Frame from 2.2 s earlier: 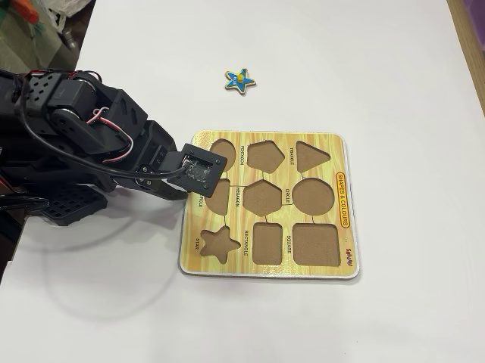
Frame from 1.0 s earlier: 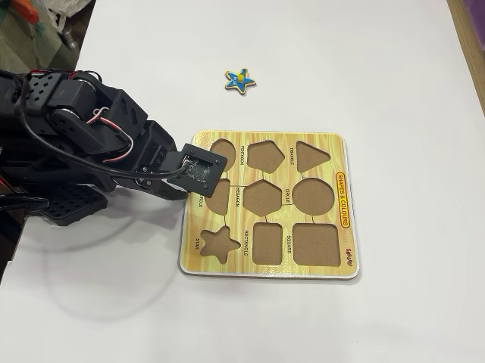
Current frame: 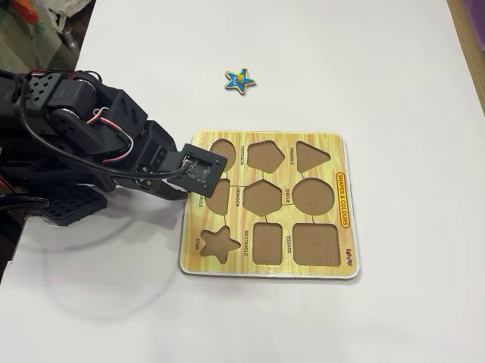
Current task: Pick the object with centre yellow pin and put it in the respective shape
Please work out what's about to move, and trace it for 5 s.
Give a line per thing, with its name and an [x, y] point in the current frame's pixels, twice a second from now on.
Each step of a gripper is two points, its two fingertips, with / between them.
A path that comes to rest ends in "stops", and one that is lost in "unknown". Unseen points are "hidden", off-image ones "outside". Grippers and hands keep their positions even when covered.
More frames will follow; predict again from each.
gripper: [187, 193]/[186, 196] [187, 193]/[186, 196] [188, 193]/[186, 196] [185, 183]/[183, 186] [229, 179]/[227, 182] [246, 143]/[245, 146] [251, 96]/[250, 98] [246, 78]/[246, 81] [246, 69]/[246, 72] [251, 75]/[251, 82] [248, 72]/[248, 83]

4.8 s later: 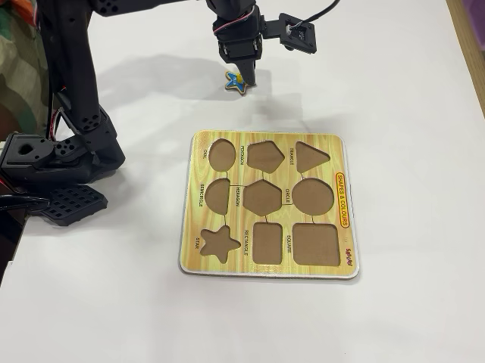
blue star piece with yellow pin: [239, 81] [239, 81] [239, 81] [239, 81] [242, 79] [252, 70] [254, 70] [272, 90] [272, 131] [271, 171] [261, 207]
gripper: [252, 75]/[251, 86] [241, 67]/[242, 77] [243, 69]/[243, 80] [240, 79]/[240, 89] [240, 79]/[240, 83] [252, 68]/[253, 73] [255, 68]/[255, 72] [271, 89]/[271, 94] [279, 128]/[280, 133] [270, 167]/[270, 173] [262, 202]/[261, 208]

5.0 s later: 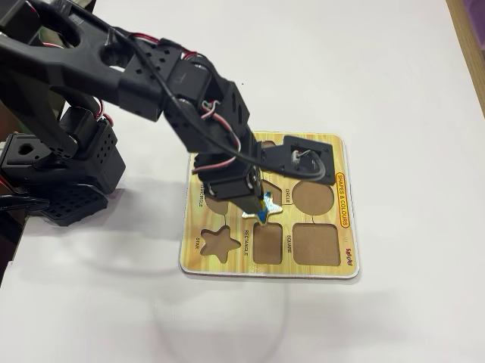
blue star piece with yellow pin: [261, 207] [242, 229] [221, 223] [223, 241] [221, 243] stops
gripper: [262, 202]/[261, 208] [243, 223]/[244, 229] [221, 218]/[221, 224] [224, 234]/[225, 240] [221, 235]/[221, 241] [225, 237]/[225, 243] [221, 237]/[221, 243] [212, 235]/[213, 241] [204, 230]/[201, 246] [214, 214]/[208, 230] [217, 190]/[210, 206]

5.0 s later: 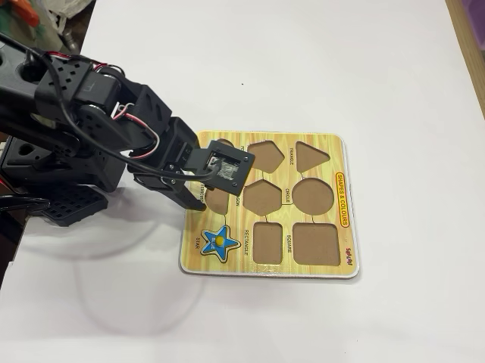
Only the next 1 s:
gripper: [217, 190]/[210, 206] [210, 194]/[204, 209] [197, 194]/[191, 208]

